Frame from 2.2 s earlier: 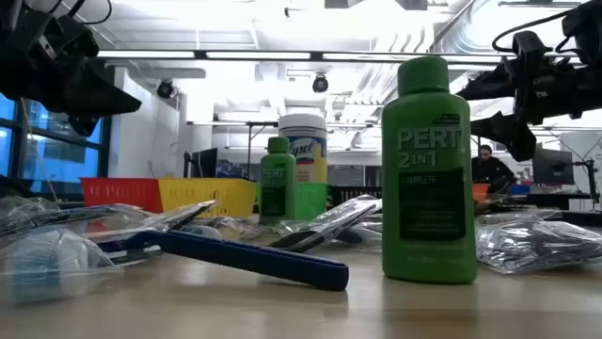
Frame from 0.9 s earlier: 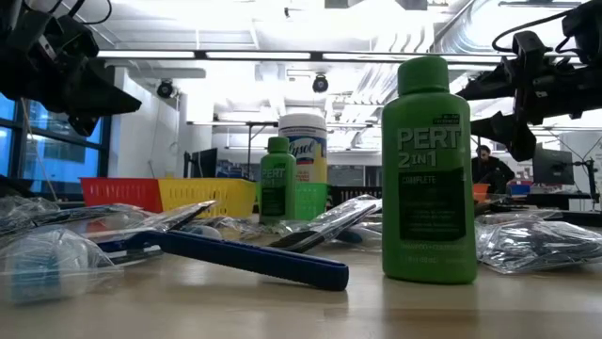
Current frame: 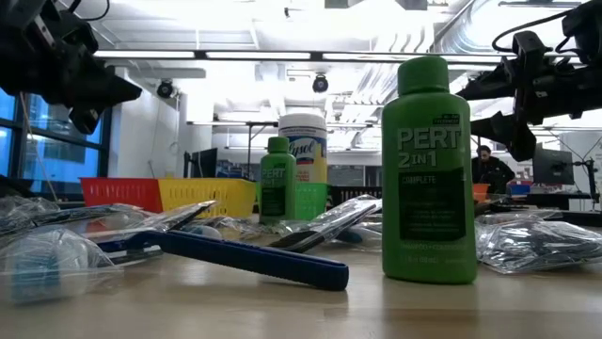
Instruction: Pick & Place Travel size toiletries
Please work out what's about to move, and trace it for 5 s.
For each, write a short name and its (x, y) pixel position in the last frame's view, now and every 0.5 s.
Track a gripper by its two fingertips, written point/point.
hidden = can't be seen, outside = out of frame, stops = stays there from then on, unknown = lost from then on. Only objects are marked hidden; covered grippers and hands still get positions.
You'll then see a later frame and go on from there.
robot's left gripper: (140, 89)/(140, 89) (125, 73)/(118, 59) (34, 22)/outside outside outside outside outside outside outside outside outside

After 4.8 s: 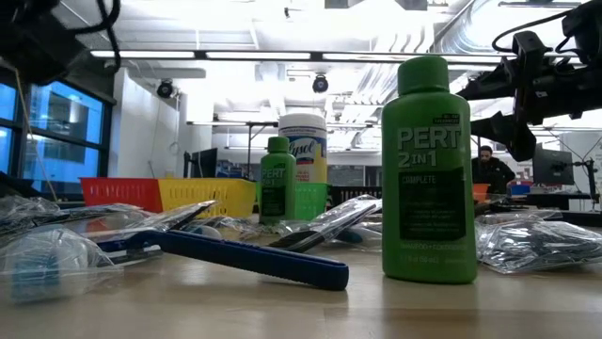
small green shampoo bottle: hidden hidden hidden hidden (150, 109) (160, 141) (156, 168) (150, 179) (148, 182) stops
robot's left gripper: outside outside outside (26, 59)/(40, 55) (143, 102)/(152, 101) (161, 138)/(170, 139) (149, 167)/(158, 168) (144, 177)/(155, 179) (142, 180)/(153, 182) (137, 180)/(156, 183) (142, 153)/(161, 155)

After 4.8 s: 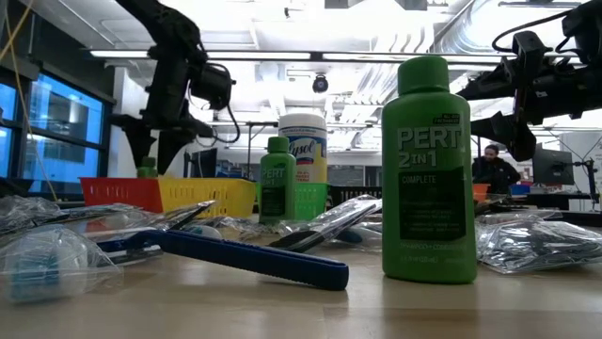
small green shampoo bottle: (277, 182) (277, 182) (277, 182) (277, 182) (277, 182) (277, 182) (277, 182) (277, 182) (276, 175) (249, 147) (193, 118)
robot's left gripper: (141, 168)/(159, 171) (147, 132)/(167, 131) (215, 99)/(224, 87) (282, 94)/(281, 80) (292, 134)/(286, 119) (286, 160)/(271, 149) (291, 174)/(276, 167) (292, 178)/(280, 173) (288, 177)/(283, 174) (263, 130)/(263, 124) (197, 108)/(203, 109)

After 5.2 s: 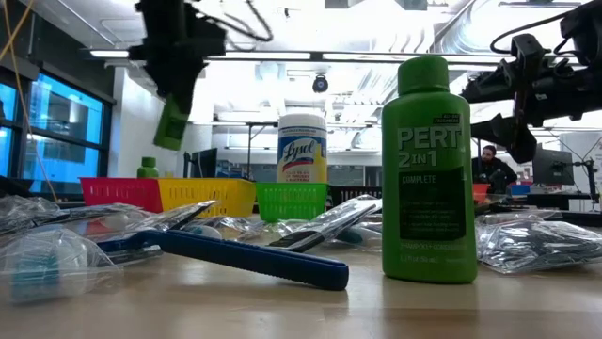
small green shampoo bottle: (175, 116) (133, 155) (132, 171) (130, 175) (127, 179) (126, 182) stops
robot's left gripper: (179, 112)/(186, 113) (140, 142)/(150, 144) (137, 159)/(148, 162) (130, 173)/(141, 176) (128, 173)/(142, 176) (127, 171)/(142, 174) (119, 160)/(142, 163) (159, 113)/(182, 109) (194, 53)/(208, 45) (201, 31)/(212, 19) (201, 31)/(212, 19)
robot's right gripper: (452, 106)/(455, 132) (452, 106)/(455, 133) (452, 106)/(455, 132) (452, 106)/(455, 133) (452, 106)/(455, 133) (452, 106)/(455, 132) (452, 106)/(455, 133) (452, 106)/(455, 133) (452, 106)/(455, 133) (452, 106)/(455, 132) (460, 81)/(460, 121)

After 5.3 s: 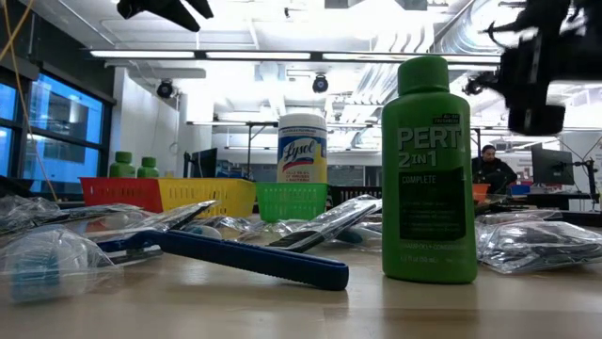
robot's left gripper: (201, 31)/(212, 19) (201, 31)/(211, 19) (201, 31)/(211, 19) (201, 31)/(211, 19) (201, 31)/(211, 19) (201, 31)/(211, 19) (201, 31)/(211, 18) (200, 31)/(211, 18) (200, 31)/(211, 18) (200, 31)/(211, 18) (227, 7)/outside
robot's right gripper: (478, 32)/(474, 77) outside/(568, 52) outside outside outside outside outside outside outside outside (539, 59)/(534, 75)

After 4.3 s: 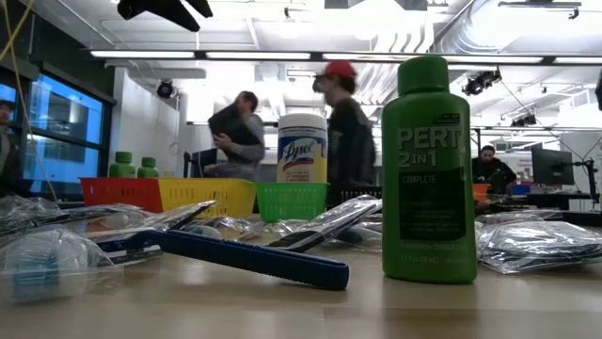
small green shampoo bottle: hidden hidden (416, 6) (396, 12) (372, 14) (356, 15) (350, 13) (347, 11) (344, 13) (343, 17) (309, 36)
robot's left gripper: (200, 31)/(211, 18) (214, 18)/(223, 3) outside outside (363, 18)/outside (365, 21)/outside (365, 21)/outside outside outside outside (362, 22)/(365, 7)
robot's right gripper: outside outside (443, 29)/(440, 45) (372, 21)/(370, 34) (354, 18)/(352, 31) (336, 15)/(334, 29) (328, 7)/(326, 20) (326, 8)/(324, 21) (325, 11)/(323, 24) (328, 21)/(327, 35) (357, 37)/(355, 80)

